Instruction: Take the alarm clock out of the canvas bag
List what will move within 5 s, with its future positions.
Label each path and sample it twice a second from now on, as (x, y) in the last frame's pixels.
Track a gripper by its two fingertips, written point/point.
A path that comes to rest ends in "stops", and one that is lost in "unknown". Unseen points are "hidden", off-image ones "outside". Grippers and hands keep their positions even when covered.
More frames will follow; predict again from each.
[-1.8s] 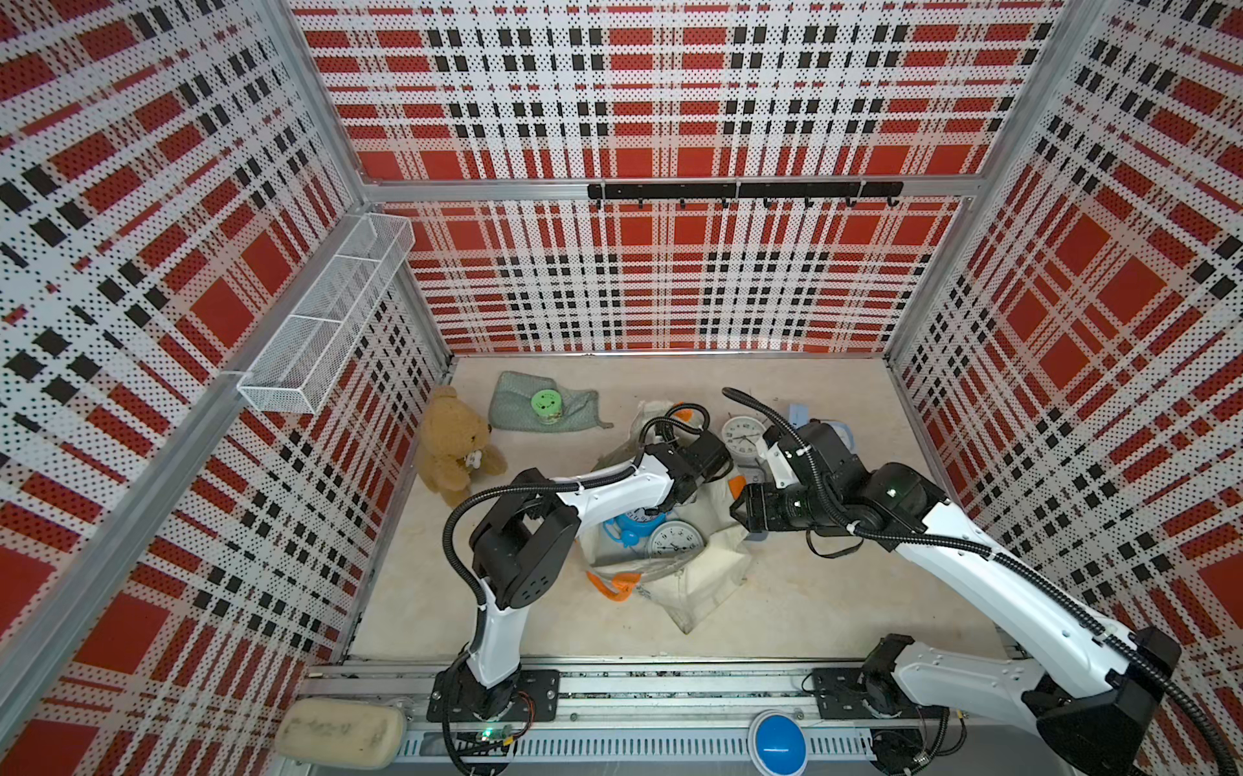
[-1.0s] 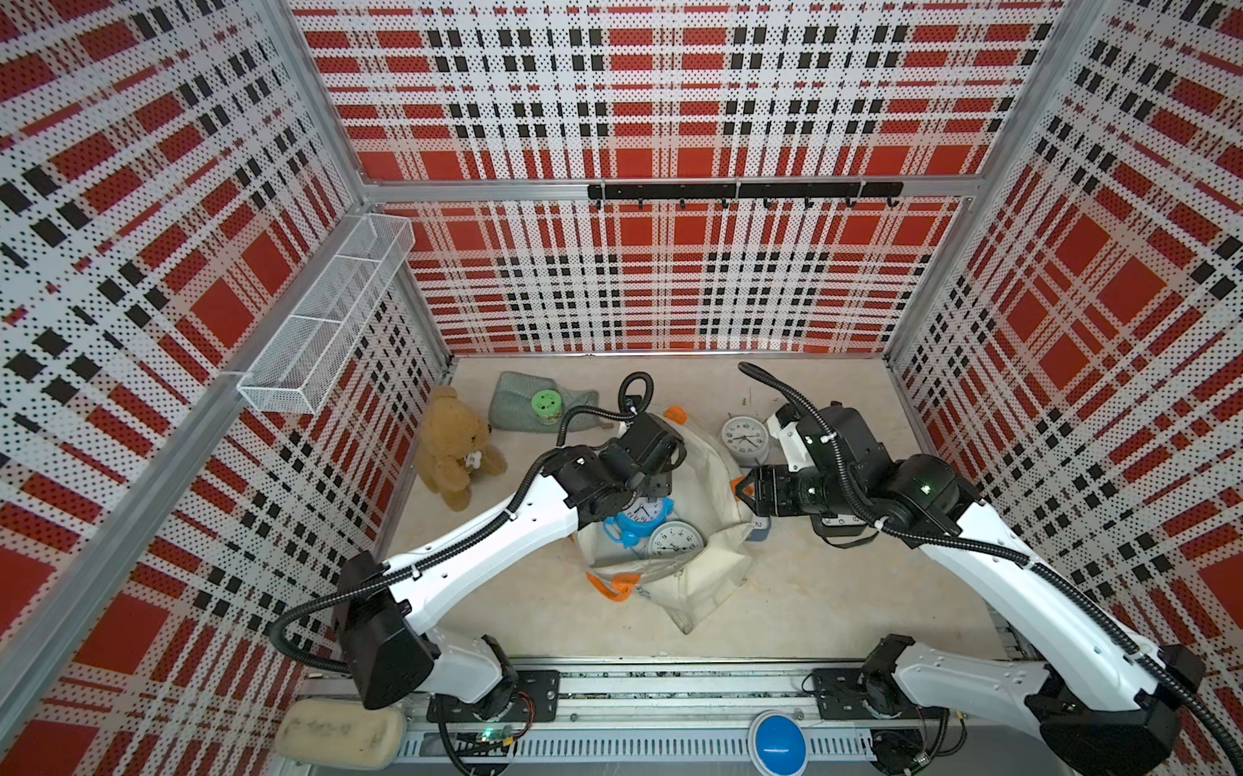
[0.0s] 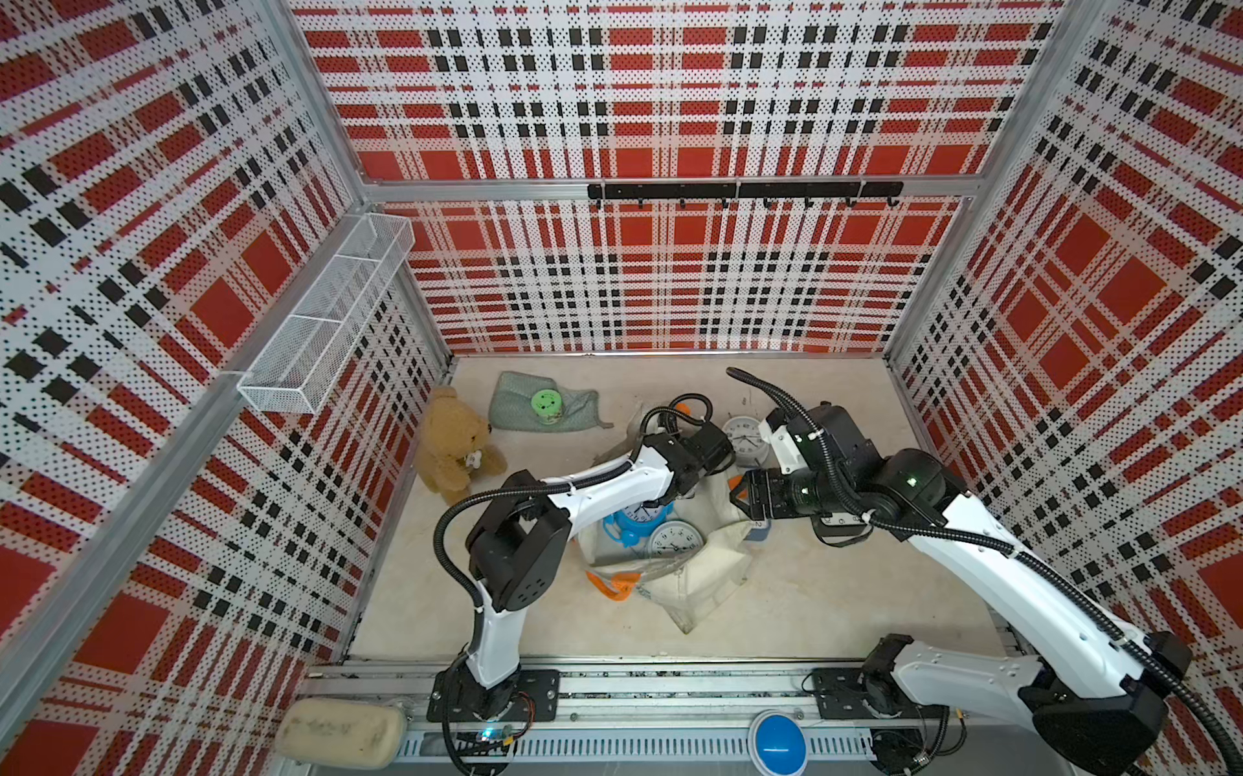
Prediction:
small white square clock: hidden hidden hidden hidden (680, 429) (752, 390) (778, 388) (783, 389) (783, 401) (787, 452) (794, 539)
robot's left gripper: (642, 477)/(670, 478) (644, 479)/(660, 479) (644, 480)/(660, 480) (632, 460)/(652, 461) (672, 422)/(690, 423) (755, 387)/(766, 379) (780, 383)/(789, 372) (787, 384)/(796, 374) (780, 388)/(799, 372) (693, 388)/(734, 376) (675, 407)/(721, 402)
robot's right gripper: (730, 498)/(765, 496) (730, 498)/(765, 496) (732, 496)/(767, 495) (737, 466)/(772, 465) (783, 433)/(807, 440) (779, 419)/(776, 427) (780, 405)/(773, 412) (783, 397)/(778, 403) (779, 403)/(777, 409) (789, 464)/(793, 469) (786, 548)/(798, 553)

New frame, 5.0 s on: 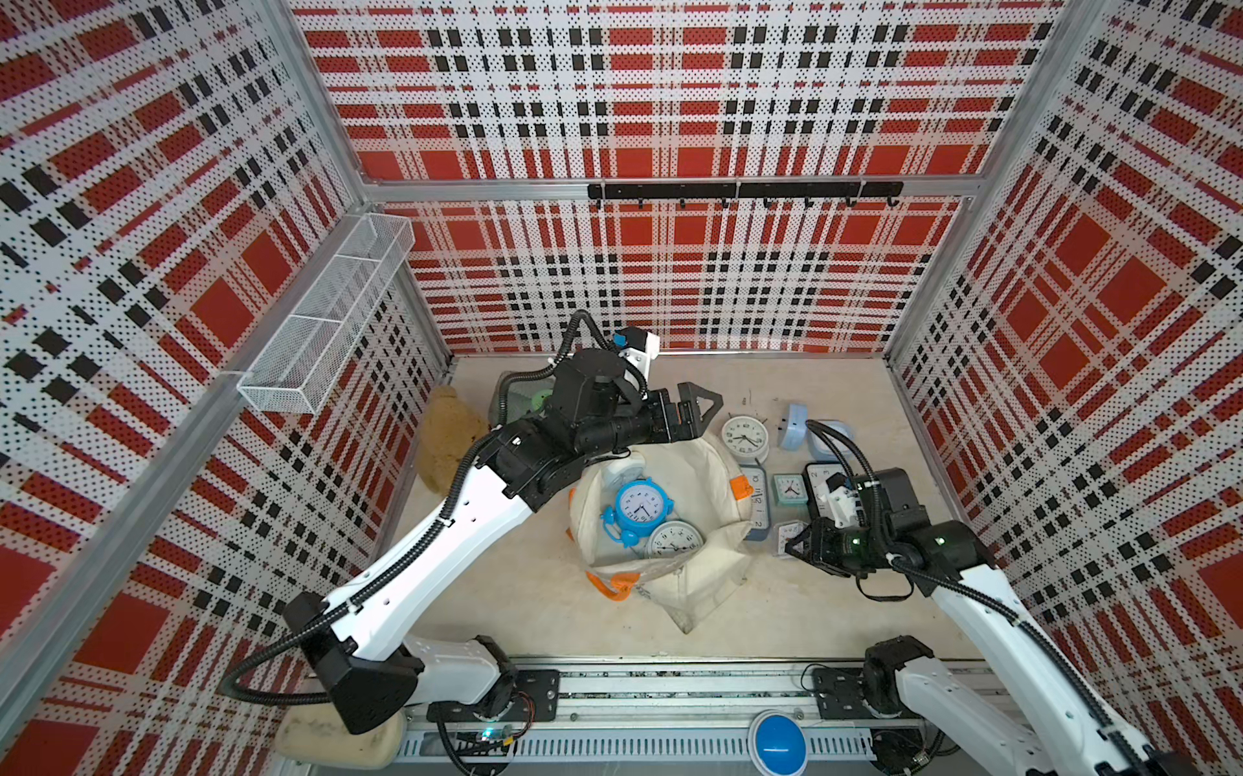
robot's left gripper: (675, 407)/(721, 402) (673, 409)/(720, 404) (671, 411)/(718, 407) (668, 411)/(714, 406) (602, 445)/(658, 437) (548, 501)/(604, 491) (551, 499)/(564, 494) (561, 495)/(568, 492) stops
robot's right gripper: (786, 548)/(798, 553) (784, 537)/(797, 541) (784, 535)/(800, 541) (786, 536)/(813, 547) (793, 494)/(825, 506) (677, 469)/(707, 462) (616, 477)/(650, 492) (607, 454)/(634, 482) (617, 456)/(640, 486) (612, 450)/(635, 483) (614, 454)/(629, 476)

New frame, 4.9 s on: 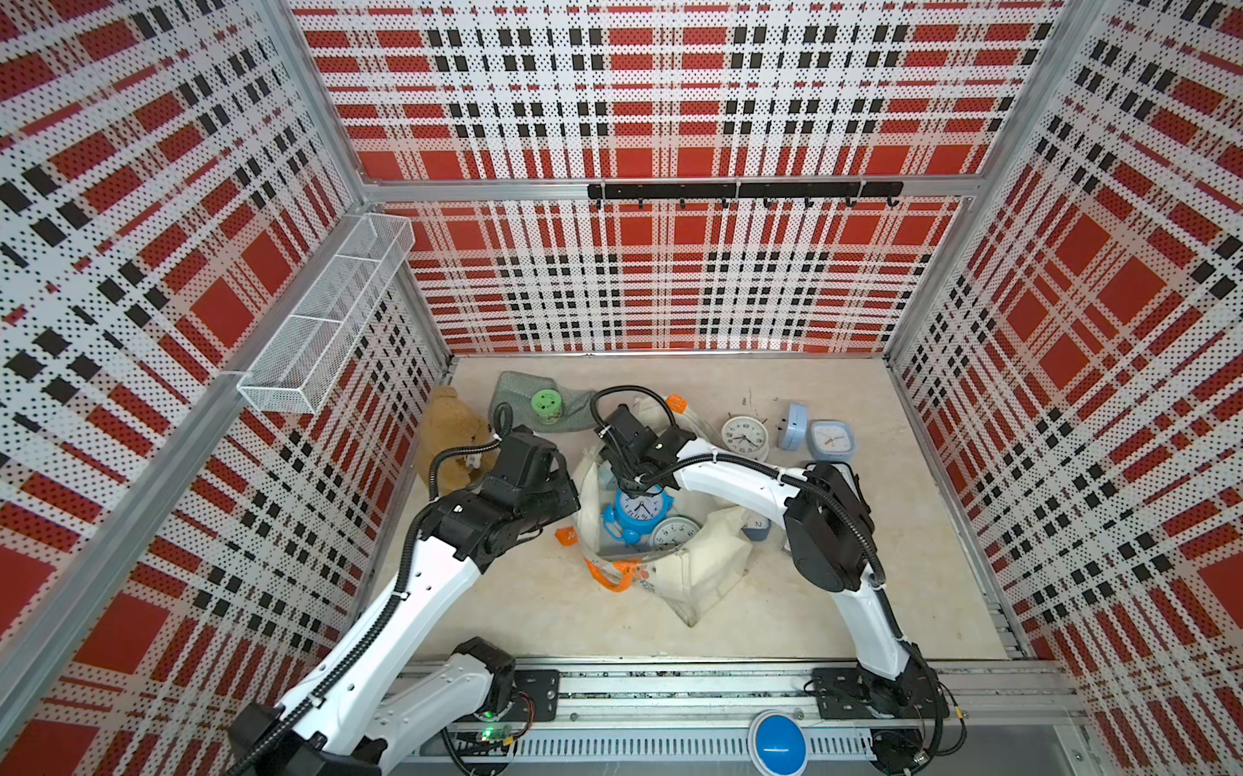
white round clock: hidden hidden hidden (637, 469) (658, 458) (734, 459) (849, 494) (909, 520) (918, 535) (911, 541) (900, 543)
robot's left gripper: (565, 494)/(571, 491) (564, 496)/(572, 493) (562, 497)/(572, 492) (542, 476)/(564, 467) (545, 447)/(575, 439) (600, 441)/(629, 439) (655, 445)/(694, 452) (678, 438)/(728, 465) (678, 441)/(726, 474) (671, 438)/(720, 471) (666, 436)/(715, 470)
robot's right gripper: (613, 453)/(629, 478) (617, 460)/(630, 478) (618, 464)/(630, 480) (631, 465)/(644, 478) (653, 455)/(670, 461) (739, 456)/(757, 455) (864, 478)/(888, 484) (907, 505)/(932, 510) (915, 521)/(938, 522) (904, 533)/(926, 532) (886, 537)/(915, 533)

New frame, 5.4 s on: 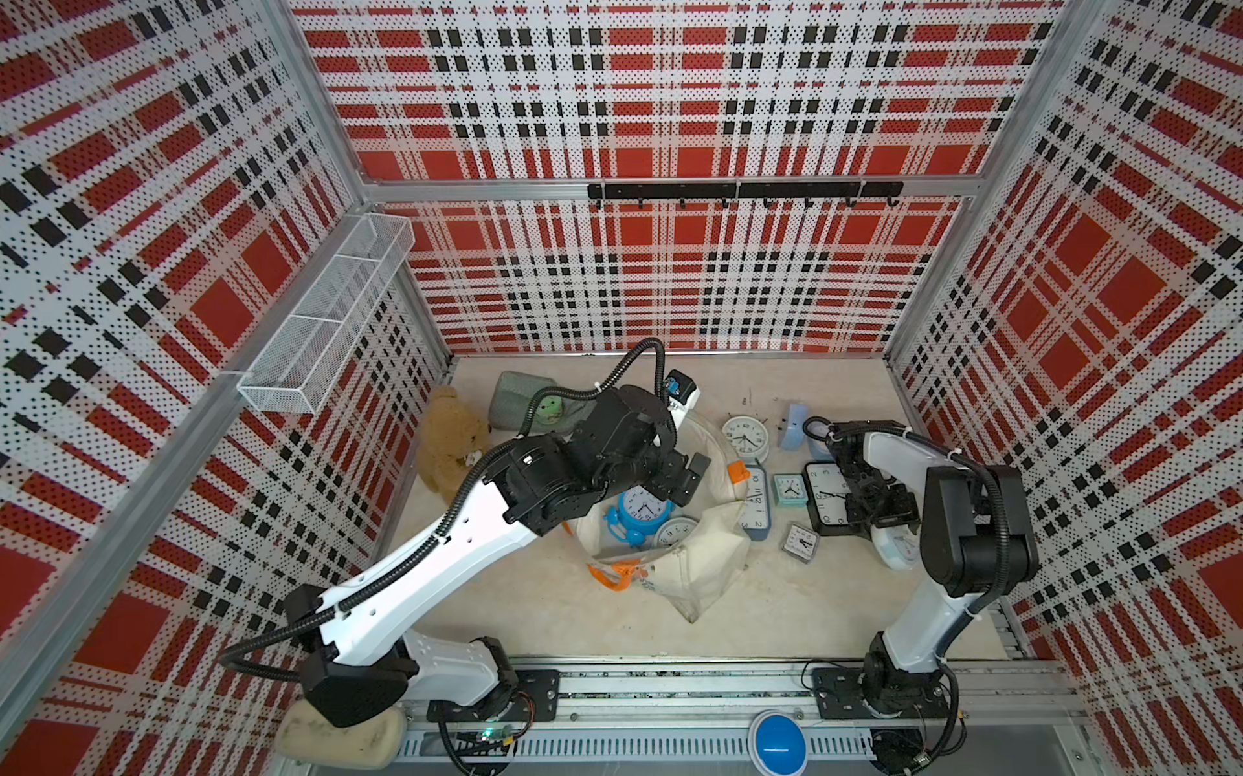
blue twin-bell alarm clock: (641, 510) (641, 510) (641, 510) (641, 510) (643, 510) (651, 510) (657, 512) (658, 514) (659, 513) (663, 511) (674, 502)
robot's left gripper: (657, 428)/(708, 463) (650, 419)/(705, 455) (644, 407)/(702, 442) (629, 473)/(683, 493) (631, 563)/(671, 568) (624, 575)/(666, 577) (626, 534)/(667, 522) (642, 524)/(687, 503) (634, 530)/(678, 508) (640, 522)/(680, 499) (652, 512)/(687, 488)
robot's right gripper: (873, 538)/(913, 532) (864, 531)/(915, 527) (866, 502)/(924, 509) (807, 427)/(851, 426) (698, 492)/(729, 490) (704, 542)/(735, 543) (707, 556)/(740, 559) (705, 560)/(740, 565) (702, 560)/(737, 566) (700, 563)/(735, 569) (697, 569)/(731, 574)

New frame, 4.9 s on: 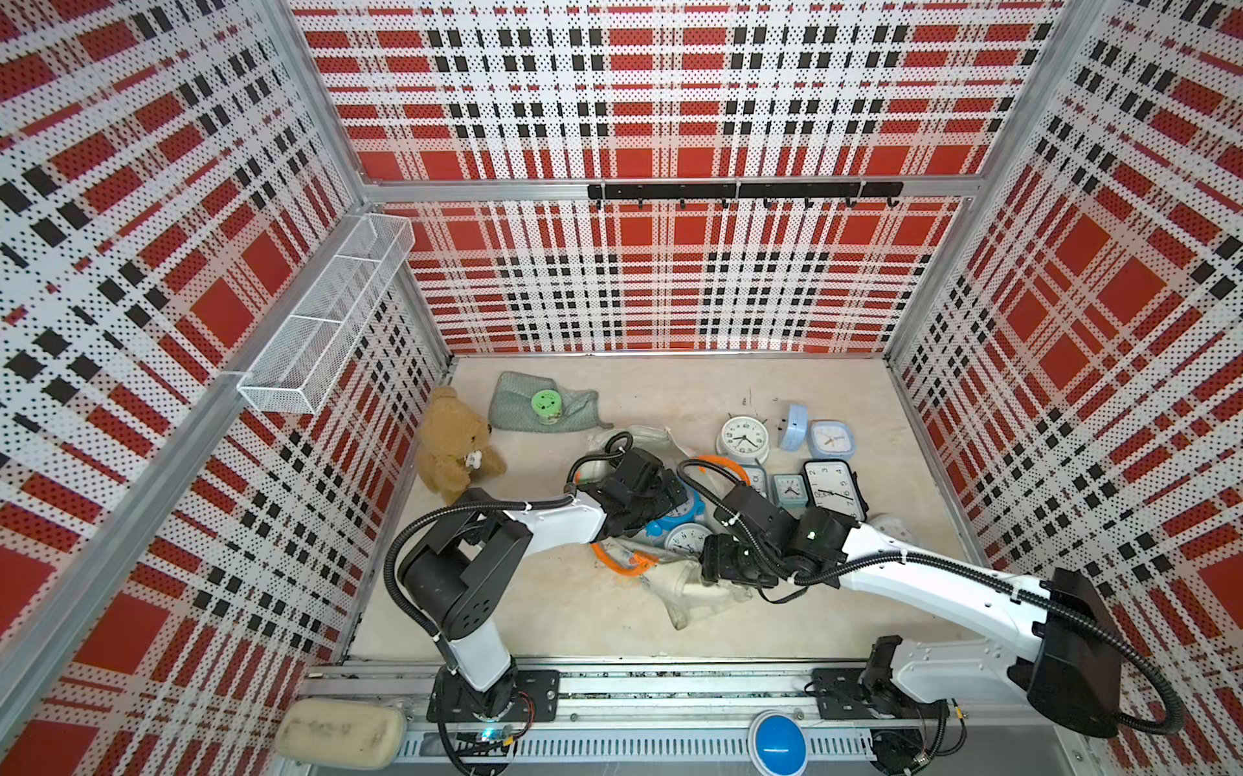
blue twin-bell alarm clock: (672, 504) (682, 495) (686, 485) (677, 485) (669, 485) (660, 485) (666, 485) (672, 484) (679, 481) (683, 476) (680, 470)
robot's left gripper: (650, 514)/(686, 490) (663, 496)/(696, 471) (667, 482)/(693, 464) (641, 475)/(667, 458) (610, 446)/(638, 426) (606, 465)/(638, 444) (630, 528)/(669, 504) (635, 499)/(670, 472) (646, 493)/(677, 469) (661, 475)/(679, 458) (668, 463)/(680, 451)
robot's right gripper: (697, 568)/(731, 573) (696, 571)/(730, 575) (697, 572)/(729, 575) (695, 563)/(731, 565) (689, 545)/(728, 546) (689, 534)/(727, 534) (697, 562)/(728, 563) (690, 565)/(721, 567) stops

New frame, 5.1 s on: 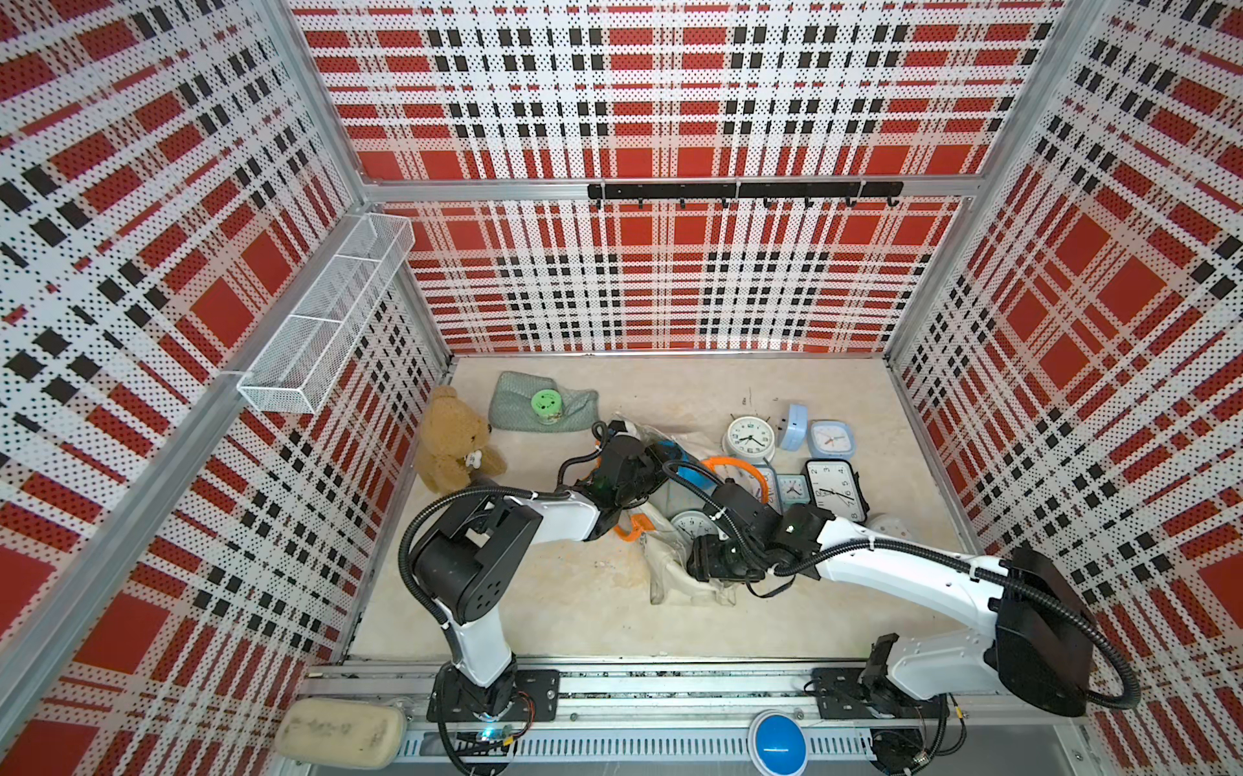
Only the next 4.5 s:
blue twin-bell alarm clock: (680, 469) (679, 468) (675, 457) (647, 421) (550, 423) (545, 494) (549, 515) (544, 516) stops
robot's left gripper: (668, 461)/(678, 450) (667, 458)/(672, 453) (666, 453)/(669, 451) (660, 410)/(664, 408) (516, 409)/(519, 405) (529, 494)/(532, 491) (544, 496)/(547, 492) (529, 506)/(541, 493) (508, 532)/(516, 523) (501, 545)/(512, 531)
robot's right gripper: (687, 571)/(718, 572) (687, 572)/(718, 573) (687, 573)/(719, 574) (686, 550)/(727, 548) (685, 518)/(726, 515) (680, 507)/(721, 502) stops

